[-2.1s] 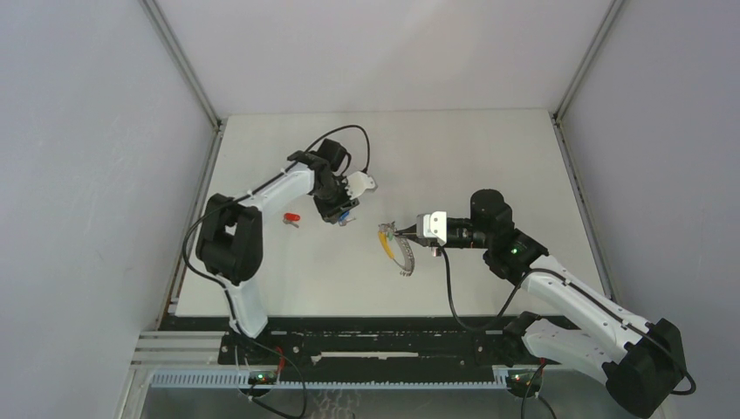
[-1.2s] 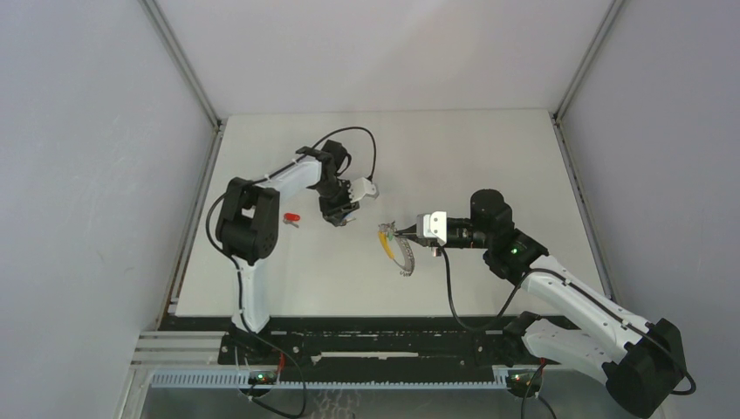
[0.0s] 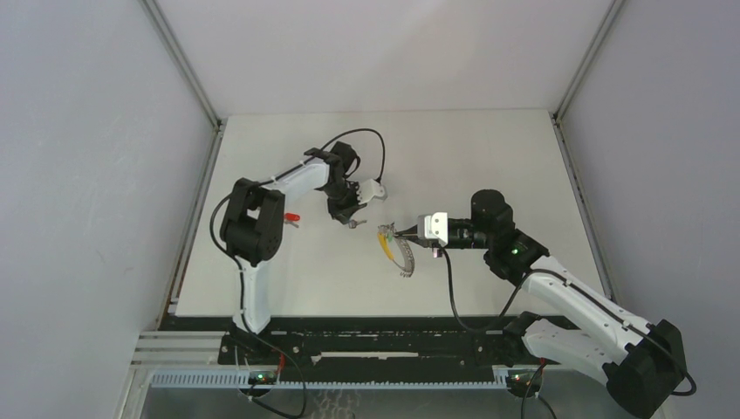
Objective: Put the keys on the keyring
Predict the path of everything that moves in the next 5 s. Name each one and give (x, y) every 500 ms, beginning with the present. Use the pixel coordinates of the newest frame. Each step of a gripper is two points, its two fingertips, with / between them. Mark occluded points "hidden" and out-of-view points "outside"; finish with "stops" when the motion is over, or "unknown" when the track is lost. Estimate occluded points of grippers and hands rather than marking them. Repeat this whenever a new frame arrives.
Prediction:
key with blue tag: (354, 222) (353, 211) (363, 226) (351, 251) (351, 265) (353, 255) stops
robot's left gripper: (347, 223)/(347, 223) (349, 210)/(349, 210) (365, 219)/(365, 219) (349, 251)/(349, 251) (351, 254)/(351, 254) (356, 244)/(356, 244) (354, 242)/(357, 245) (353, 234)/(358, 236) (355, 236)/(361, 236) stops

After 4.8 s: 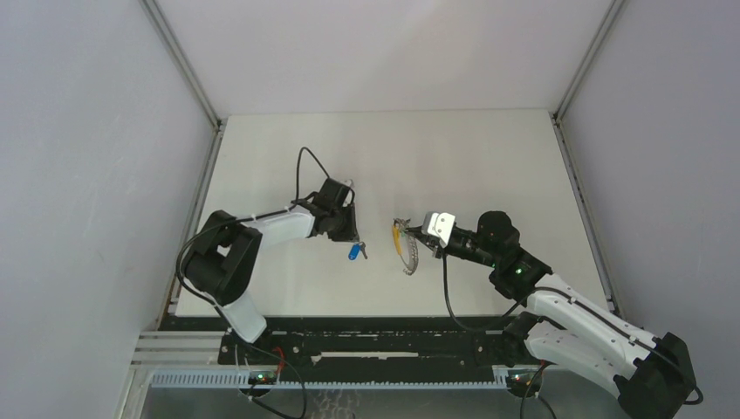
key with blue tag: (356, 251) (356, 251) (357, 252) (355, 241) (357, 225) (360, 226) (365, 238) (369, 246) stops
large metal keyring with yellow band: (405, 245) (405, 245) (405, 245) (405, 245) (401, 249) (398, 247) (394, 250) (390, 256) stops
robot's left gripper: (355, 239)/(358, 239) (357, 240)/(359, 240) (356, 242)/(357, 242) (356, 241)/(356, 241) (359, 210)/(359, 210) (363, 217)/(363, 217) (368, 232)/(368, 232) (372, 247)/(372, 247) stops
robot's right gripper: (405, 231)/(405, 230) (405, 231)/(405, 230) (405, 231)/(405, 230) (405, 231)/(405, 230) (402, 234)/(403, 233) (396, 234)/(396, 233) (392, 239)/(392, 238) (387, 240)/(387, 240) (384, 243)/(384, 243) stops

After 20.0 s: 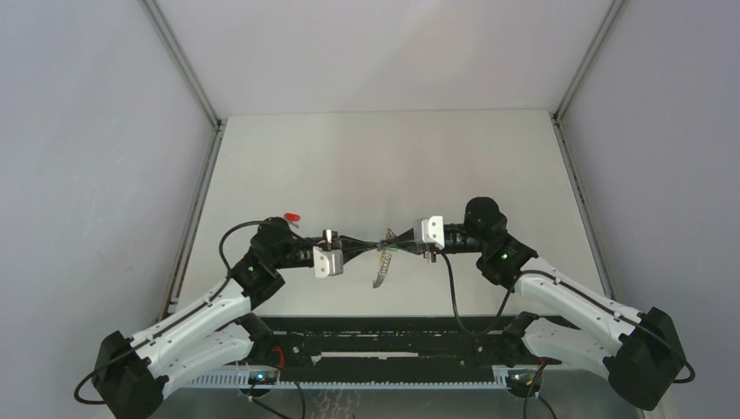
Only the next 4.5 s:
key with blue tag: (378, 245) (372, 240) (375, 244) (378, 251) (372, 261) (371, 266) (386, 249) stops
large metal keyring with yellow band: (384, 257) (385, 254) (390, 251) (397, 236) (408, 225) (423, 215) (423, 217) (422, 218) (416, 223) (399, 230)
robot's left gripper: (377, 245)/(377, 245) (380, 244)/(380, 244) (381, 251)/(381, 251) (380, 251)/(380, 251) (374, 255)/(374, 255) (373, 257)/(373, 257) (389, 238)/(389, 238) (398, 239)/(398, 239) (380, 220)/(388, 223) (359, 204)/(366, 213)
robot's right gripper: (384, 241)/(384, 240) (382, 237)/(382, 236) (385, 228)/(385, 227) (391, 217)/(391, 216) (408, 209)/(408, 208) (424, 199)/(425, 199) (428, 200)/(428, 199) (429, 198)/(429, 198) (425, 200)/(426, 200) (401, 212)/(401, 212)

